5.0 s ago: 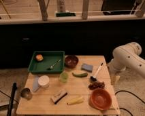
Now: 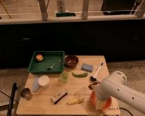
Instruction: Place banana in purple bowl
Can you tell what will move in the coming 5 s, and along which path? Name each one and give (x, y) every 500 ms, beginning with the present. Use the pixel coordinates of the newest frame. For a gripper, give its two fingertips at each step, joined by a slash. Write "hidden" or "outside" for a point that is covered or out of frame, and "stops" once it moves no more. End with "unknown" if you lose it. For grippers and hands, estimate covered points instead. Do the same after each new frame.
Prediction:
robot's right gripper: (98, 109)/(93, 89) (94, 110)/(89, 90) (92, 112)/(86, 92) (88, 113)/(83, 94) (87, 114)/(81, 95) (85, 114)/(80, 95) (84, 114)/(79, 95) (84, 114)/(79, 95) (83, 113)/(78, 95) (81, 111)/(76, 94) (79, 106)/(77, 100)

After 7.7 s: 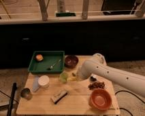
yellow banana: (75, 79) (74, 76) (74, 73) (74, 70) (74, 67) (73, 64) (73, 62) (73, 61) (74, 60) (74, 59) (74, 58)
robot's right gripper: (77, 80)/(77, 79) (77, 76)/(77, 75) (77, 72)/(77, 72) (77, 69)/(76, 69) (76, 67)/(76, 66) (76, 66)/(76, 65) (76, 64)/(75, 63) (76, 63)/(76, 62) (76, 62)/(76, 61) (77, 61)/(77, 60) (77, 60)/(77, 59)

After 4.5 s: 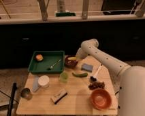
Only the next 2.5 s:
yellow banana: (74, 59) (74, 58) (74, 57) (73, 58) (71, 58) (70, 58)
robot's right gripper: (77, 61)/(77, 60) (77, 60)/(77, 59) (78, 59)/(77, 58) (75, 59)/(75, 58) (73, 60)/(73, 59) (74, 62)/(71, 57)

